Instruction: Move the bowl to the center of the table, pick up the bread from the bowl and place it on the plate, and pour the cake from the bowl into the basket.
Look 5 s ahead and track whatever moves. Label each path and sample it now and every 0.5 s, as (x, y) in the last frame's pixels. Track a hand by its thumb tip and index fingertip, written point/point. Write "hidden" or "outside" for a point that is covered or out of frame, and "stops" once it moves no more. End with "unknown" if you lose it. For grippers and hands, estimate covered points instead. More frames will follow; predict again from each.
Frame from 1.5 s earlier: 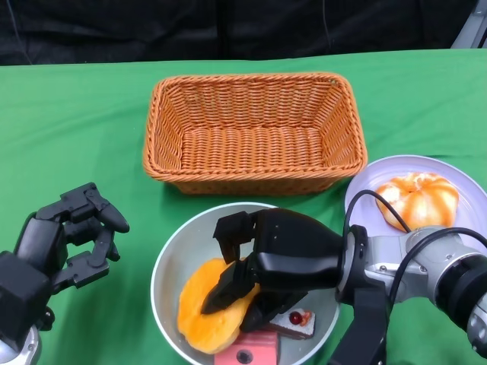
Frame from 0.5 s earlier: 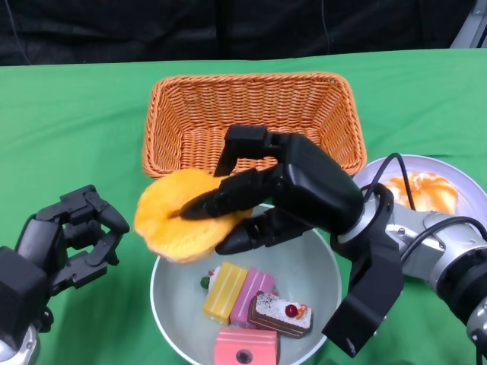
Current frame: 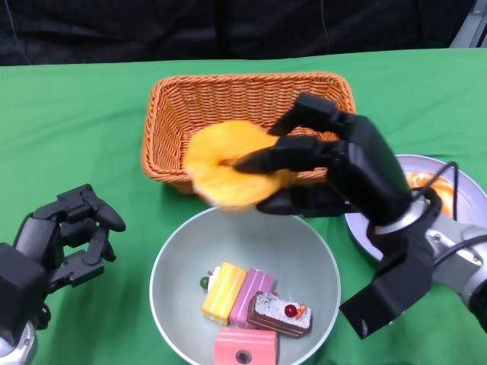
ring-shaped twisted bread: (239, 165) (321, 162) (403, 159) (433, 167) (450, 178) (452, 187) (448, 190) (440, 182) (432, 175) (420, 172) (401, 174)
left robot hand: (105, 226)/(124, 229) (100, 223)/(119, 225) (95, 220)/(114, 222) (92, 219)/(111, 222) (89, 220)/(107, 223) (88, 219)/(106, 222) (87, 218)/(105, 221) (87, 217)/(105, 220) stops
right robot hand: (256, 207)/(234, 166) (328, 201)/(315, 161) (399, 196)/(395, 156) (425, 196)/(427, 158) (439, 197)/(445, 163) (441, 199)/(448, 167) (438, 197)/(444, 167) (430, 190)/(436, 159) (423, 183)/(429, 151) (415, 177)/(421, 148) (406, 174)/(411, 152)

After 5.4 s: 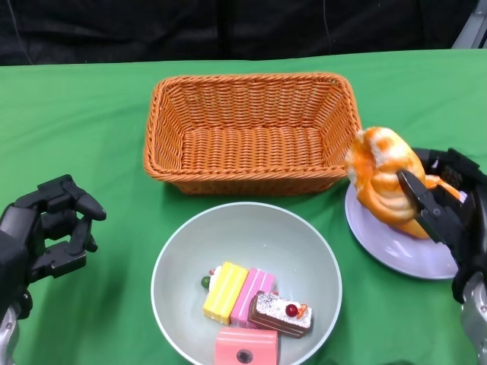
ring-shaped twisted bread: (387, 176) (394, 192) (399, 205) (399, 218) (405, 215) (408, 211) (406, 207) (407, 206) (404, 209) (400, 214) (396, 220)
right robot hand: (399, 172)/(403, 155) (410, 189)/(416, 171) (419, 197)/(425, 185) (422, 206)/(427, 200) (421, 207)/(429, 199) (418, 207)/(429, 195) (409, 209)/(426, 185) (415, 208)/(427, 188) (420, 205)/(428, 197) (415, 208)/(424, 199) (406, 217)/(425, 203)

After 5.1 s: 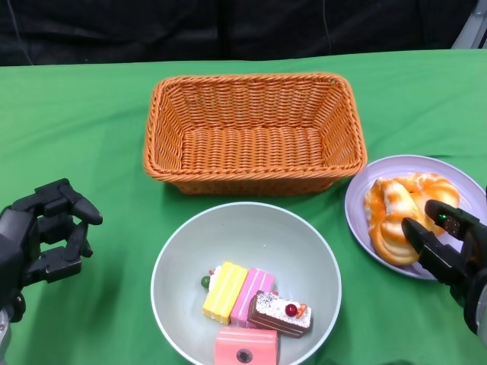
ring-shaped twisted bread: (395, 221) (390, 224) (394, 219) (397, 215) stops
left robot hand: (84, 220)/(101, 222) (83, 219)/(100, 221) (83, 220)/(100, 222) (82, 220)/(100, 222) (83, 220)/(100, 223) (86, 220)/(103, 223) (94, 219)/(109, 220) (118, 243)/(136, 204) (112, 276)/(152, 215) (116, 290)/(166, 243) (134, 300)/(181, 272)
right robot hand: (404, 220)/(426, 205) (399, 219)/(429, 201) (421, 217)/(443, 180) (443, 216)/(456, 160) (457, 212)/(461, 147) (436, 203)/(430, 165) (423, 201)/(409, 186) (432, 207)/(416, 195) (438, 193)/(423, 182) (444, 187)/(429, 176) (446, 187)/(431, 176)

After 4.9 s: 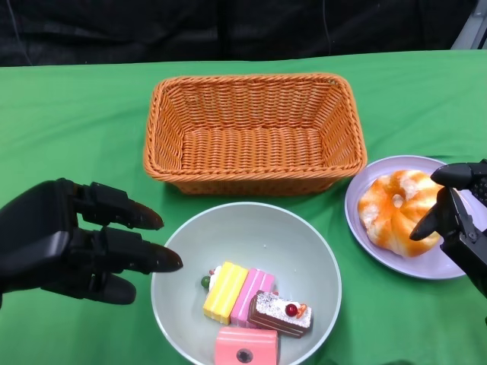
large pale bowl: (246, 289) (246, 289) (246, 289) (241, 288) (241, 288) (242, 288) (243, 288) (243, 286) (242, 278) (241, 259) (242, 235)
yellow striped cake: (224, 291) (224, 291) (224, 291) (222, 291) (222, 291) (222, 291) (223, 291) (225, 288) (222, 286) (221, 271) (223, 248)
purple-pink striped cake: (253, 298) (253, 298) (253, 298) (251, 297) (251, 298) (251, 298) (252, 298) (254, 295) (251, 289) (251, 272) (255, 248)
chocolate cake with cherry: (280, 314) (280, 314) (280, 314) (277, 312) (277, 312) (278, 313) (278, 314) (279, 311) (279, 298) (281, 276) (286, 253)
salmon-pink cake: (246, 348) (246, 348) (246, 348) (244, 348) (244, 348) (244, 348) (244, 348) (246, 345) (249, 334) (253, 315) (256, 294)
left robot hand: (135, 294)/(183, 264) (131, 323)/(175, 306) (128, 338)/(173, 328) (129, 336)/(175, 325) (138, 338)/(184, 327) (149, 339)/(194, 330) (159, 341)/(204, 333) (169, 338)/(195, 339) (181, 332)/(189, 335) (185, 319)/(189, 320) (184, 301)/(186, 302)

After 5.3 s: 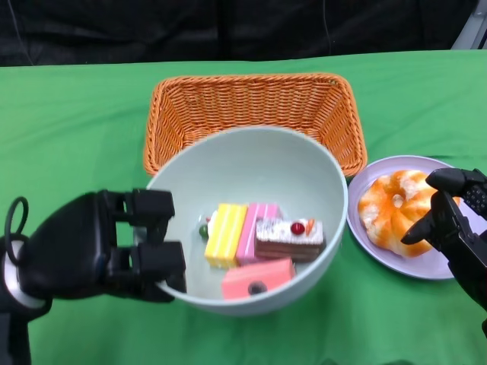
large pale bowl: (242, 221) (247, 154) (252, 88) (266, 54) (285, 48) (303, 57) (311, 70) (303, 76) (296, 66) (291, 66) (286, 63)
yellow striped cake: (224, 234) (228, 179) (231, 124) (248, 92) hidden hidden hidden hidden hidden hidden hidden
purple-pink striped cake: (258, 233) (260, 173) (263, 113) (276, 79) hidden hidden hidden hidden hidden hidden hidden
chocolate cake with cherry: (289, 240) (294, 170) (298, 100) (311, 52) (315, 46) hidden hidden hidden hidden hidden hidden
salmon-pink cake: (258, 281) (271, 210) (285, 138) hidden hidden hidden hidden hidden (249, 149) stops
left robot hand: (183, 290)/(184, 292) (198, 235)/(204, 224) (213, 180)/(224, 155) (241, 141)/(243, 102) (261, 125)/(255, 74) (286, 116)/(273, 61) (294, 107)/(276, 56) (287, 103)/(266, 55) (285, 78)/(257, 40) (276, 52)/(247, 38) (258, 36)/(238, 40)
right robot hand: (438, 192)/(426, 179) (432, 195)/(420, 182) (426, 198)/(413, 186) (420, 202)/(406, 191) (416, 205)/(401, 194) (413, 207)/(399, 196) (411, 209)/(397, 199) (411, 210)/(397, 200) (410, 212)/(396, 202) stops

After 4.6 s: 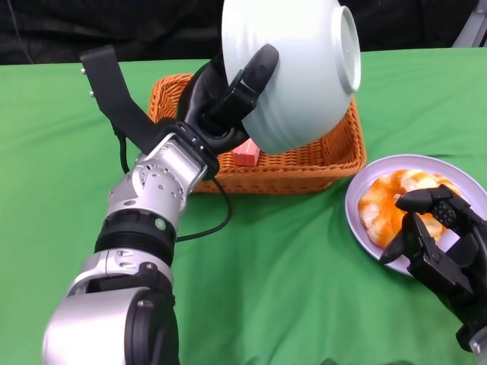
large pale bowl: (290, 67) (285, 61) (281, 57) (281, 53) (283, 41) (272, 32) (255, 52) (208, 75) (196, 150) (201, 230) (201, 266)
purple-pink striped cake: hidden (258, 143) (222, 153) (199, 160) (199, 160) (199, 160) (199, 160) (199, 160) hidden (199, 160) (199, 160)
salmon-pink cake: (247, 149) (247, 149) hidden hidden (205, 133) (205, 133) (205, 133) hidden hidden (205, 133) (205, 133)
left robot hand: (274, 47)/(245, 38) (254, 33)/(236, 40) (239, 24)/(230, 43) (240, 20)/(229, 40) (259, 24)/(229, 21) (264, 68)/(232, 21) (242, 134)/(233, 72) (198, 174)/(205, 144) (168, 231)/(170, 229) (154, 284)/(151, 293) (152, 313)/(143, 324)

